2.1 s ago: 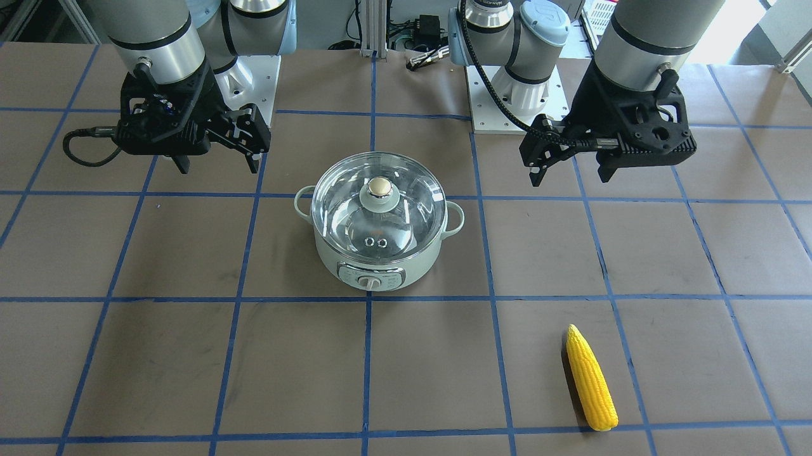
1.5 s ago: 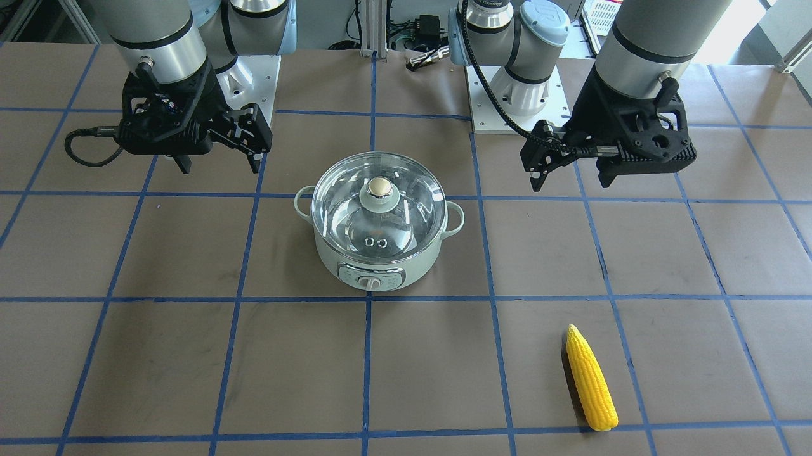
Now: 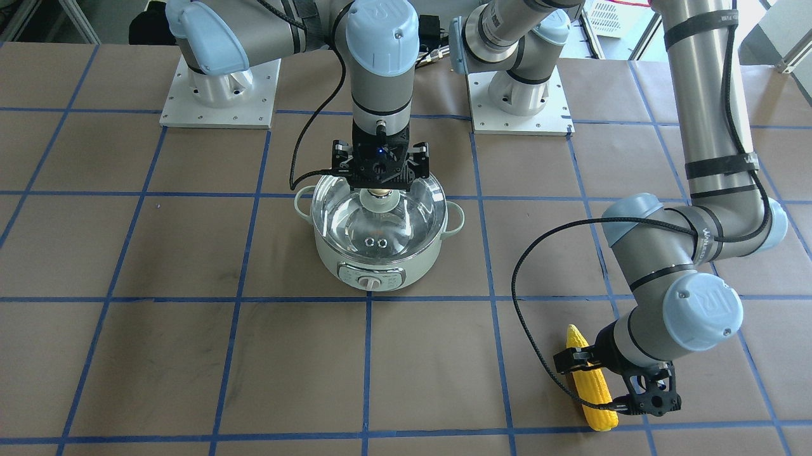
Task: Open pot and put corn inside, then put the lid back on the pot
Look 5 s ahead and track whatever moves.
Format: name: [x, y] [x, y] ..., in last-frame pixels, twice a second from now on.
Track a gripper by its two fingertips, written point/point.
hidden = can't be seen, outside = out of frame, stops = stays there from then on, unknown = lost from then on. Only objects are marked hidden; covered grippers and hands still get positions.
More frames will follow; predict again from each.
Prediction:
glass pot lid: [378, 203] [378, 203] [378, 203] [378, 203] [379, 204] [372, 203] [322, 199] [266, 195] [211, 190] stops
yellow corn cob: [591, 377] [589, 378] [587, 379] [595, 368] [611, 347] [572, 316] [524, 287] [477, 259] [430, 231] [414, 225] [399, 221]
robot's left gripper: [610, 364]/[563, 369] [603, 370]/[557, 375] [594, 374]/[561, 377] [600, 374]/[578, 376] [613, 345]/[593, 347] [572, 311]/[553, 314] [527, 276]/[507, 279] [485, 241]/[465, 243] [433, 216]/[414, 218] [400, 196]/[382, 197] [394, 189]/[377, 190]
robot's right gripper: [405, 192]/[354, 190] [402, 195]/[354, 192] [402, 195]/[360, 192] [395, 195]/[367, 194] [394, 195]/[367, 194] [388, 185]/[360, 183] [360, 183]/[331, 181] [275, 175]/[242, 174] [220, 168]/[186, 168] stops

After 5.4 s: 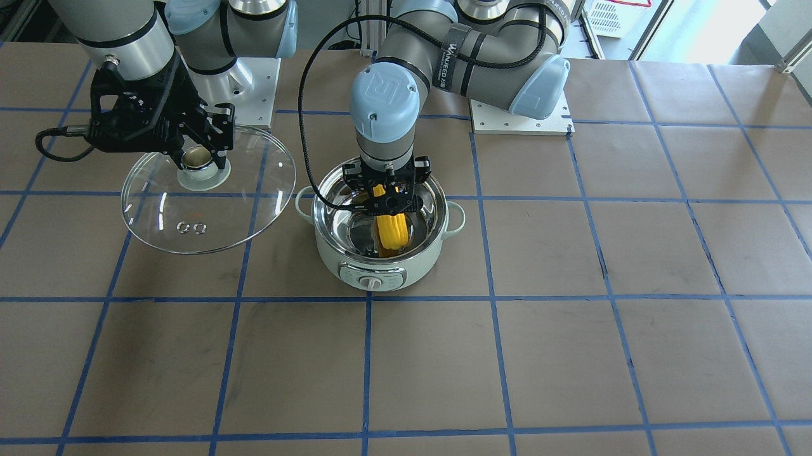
glass pot lid: [208, 189] [257, 195] [305, 202] [351, 208] [368, 205] [378, 204] stops
robot's left gripper: [401, 187]/[375, 190] [427, 183]/[377, 188] [518, 203]/[462, 213] [593, 212]/[535, 224] [639, 215]/[581, 222] [626, 208]/[568, 218] [603, 197]/[543, 207] [590, 197]/[529, 204] stops
robot's right gripper: [220, 166]/[185, 167] [221, 166]/[187, 166] [262, 167]/[229, 168] [366, 190]/[336, 189] [390, 193]/[362, 192] stops

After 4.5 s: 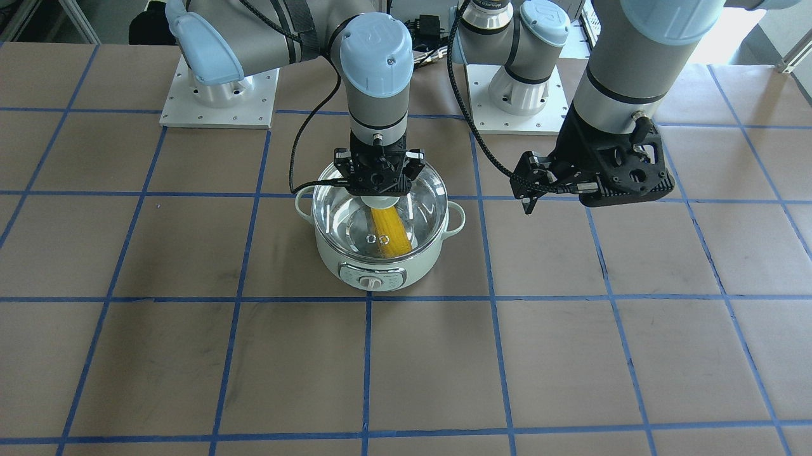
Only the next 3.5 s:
robot's right gripper: [393, 191]/[367, 190] [393, 191]/[366, 190] [404, 188]/[354, 187] [400, 185]/[348, 184] [369, 184]/[313, 182] [252, 163]/[188, 162] [231, 159]/[167, 158] [224, 159]/[158, 157]

